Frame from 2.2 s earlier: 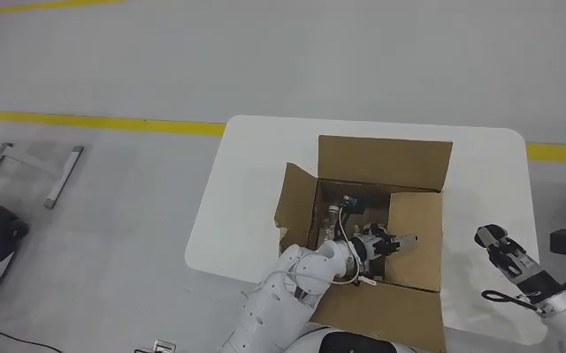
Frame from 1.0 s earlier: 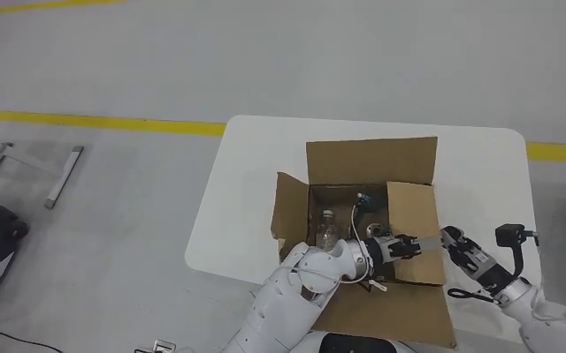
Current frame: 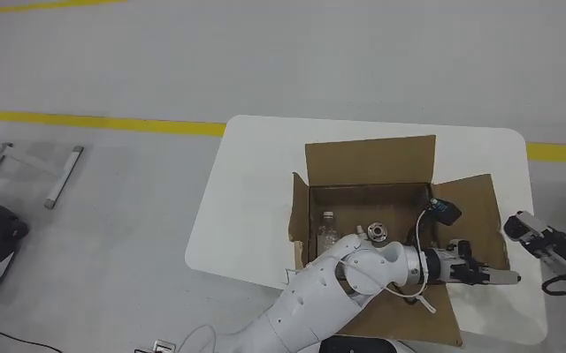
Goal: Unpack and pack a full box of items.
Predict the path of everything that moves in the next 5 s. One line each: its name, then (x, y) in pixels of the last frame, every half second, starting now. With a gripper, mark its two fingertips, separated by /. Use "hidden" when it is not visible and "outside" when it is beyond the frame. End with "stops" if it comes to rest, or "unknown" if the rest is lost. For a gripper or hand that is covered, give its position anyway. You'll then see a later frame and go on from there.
cardboard box: (378, 235) (379, 235) (387, 235) (396, 235) (390, 235) stops
clear plastic water bottle: (328, 238) (328, 238) (334, 236) (342, 233) (338, 232) (337, 232) hidden hidden hidden hidden hidden
round metal flange: (378, 232) (378, 232) (384, 231) (390, 231) (385, 231) stops
robot's left gripper: (468, 252)/(523, 283) (465, 251)/(520, 281) (443, 229)/(494, 254) (392, 220)/(444, 249) (392, 222)/(443, 251) (381, 228)/(433, 255) (342, 232)/(392, 264) (339, 230)/(389, 259) (334, 230)/(383, 257) (323, 227)/(370, 252) (331, 230)/(361, 245)
robot's right gripper: (520, 213)/(509, 220) (491, 218)/(489, 223) (500, 221)/(500, 221) (510, 233)/(510, 233) (531, 220)/(529, 226) (534, 226)/(562, 212) (533, 214)/(534, 214) (521, 220)/(521, 220) (502, 221)/(510, 220) stops

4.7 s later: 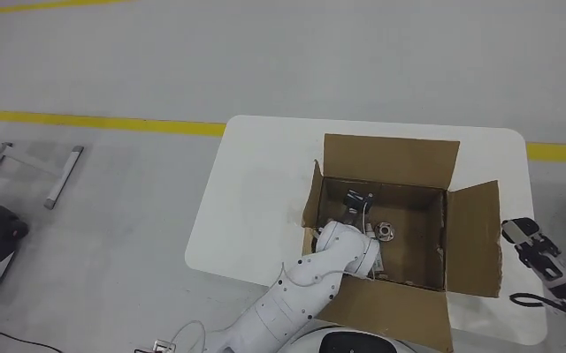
cardboard box: (387, 235) (387, 235) (387, 235) (388, 235) (388, 235) (390, 234) (398, 231) (402, 230) stops
clear plastic water bottle: hidden hidden hidden hidden (354, 226) (340, 199) (292, 197) (272, 218) (279, 239) (284, 256) hidden
round metal flange: (384, 231) (385, 232) (385, 232) (385, 231) (385, 230) (386, 229) (392, 228) (396, 227) stops
robot's left gripper: (322, 225)/(367, 248) (332, 232)/(363, 247) (334, 232)/(357, 242) (338, 228)/(359, 239) (341, 221)/(364, 233) (327, 188)/(356, 198) (262, 178)/(294, 184) (262, 236)/(287, 241) (260, 256)/(281, 263) (269, 255)/(289, 262) (266, 254)/(296, 263)
robot's right gripper: (502, 223)/(510, 222) (504, 223)/(512, 222) (505, 221)/(511, 218) (481, 237)/(499, 234) (483, 226)/(484, 226) (486, 224)/(486, 224) (497, 222)/(497, 222) (502, 224)/(503, 224) (508, 229)/(508, 229) (507, 229)/(507, 229) (505, 225)/(505, 225)

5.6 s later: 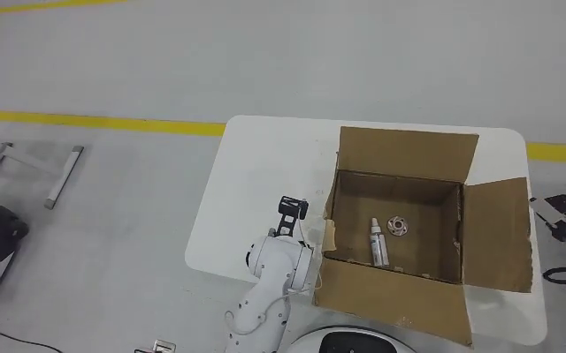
round metal flange: (397, 226) (397, 226) (397, 226) hidden hidden hidden (402, 235) hidden hidden (402, 235) (403, 236)
robot's right gripper: (531, 202)/(548, 202) (458, 214)/(482, 200) (417, 218)/(418, 218) (428, 214)/(429, 214) (389, 219)/(390, 219) (387, 225)/(387, 225) (376, 220)/(378, 219) (380, 224)/(399, 221) (370, 235)/(396, 230) (361, 245)/(404, 236) (362, 247)/(399, 239)

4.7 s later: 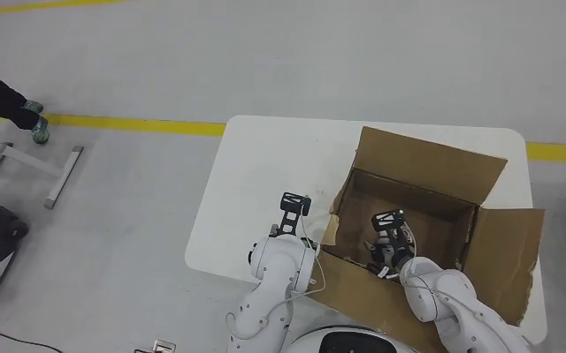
small white spray bottle: (384, 246) (384, 247) (383, 245) (394, 225) (400, 216) (439, 195) (504, 174) hidden hidden hidden hidden
robot's right gripper: (362, 246)/(403, 237) (363, 246)/(397, 239) (375, 239)/(385, 237) (384, 210)/(395, 208) (392, 211)/(403, 207) (405, 190)/(418, 185) (530, 166)/(547, 164) outside outside (523, 267)/(538, 269) (502, 276)/(516, 277)

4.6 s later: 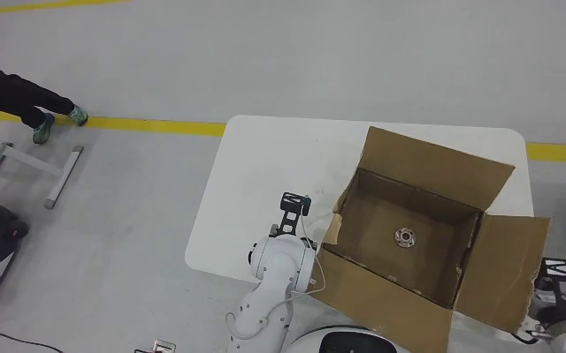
cardboard box: (413, 238) (413, 238) (413, 238) (413, 238) (413, 238) (398, 228) (397, 212) stops
round metal flange: (405, 237) (405, 237) (405, 237) (405, 237) (405, 237) (393, 222) (389, 212) stops
robot's right gripper: (515, 271)/(529, 273) (499, 275)/(515, 277) (495, 267)/(542, 274) outside (504, 239)/(521, 245) (495, 207)/(495, 207) (484, 175)/(510, 176) (431, 203)/(497, 181) (413, 193)/(426, 188) (416, 191)/(417, 191) (396, 201)/(397, 200)

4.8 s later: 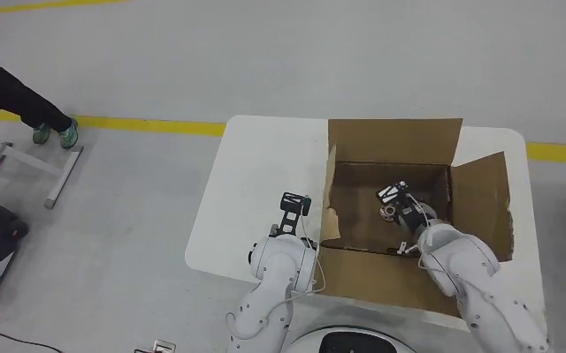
round metal flange: (389, 212) (389, 212) (389, 212) (389, 212) (389, 212) (396, 205) (413, 189) (431, 173) hidden hidden hidden
robot's right gripper: (398, 198)/(398, 198) (386, 204)/(396, 198) (382, 215)/(402, 202) (381, 217)/(400, 204) (382, 215)/(396, 206) (384, 210)/(390, 205) (396, 171)/(405, 167) (449, 160)/(460, 156) (432, 170)/(442, 166) outside (552, 246)/(564, 246)

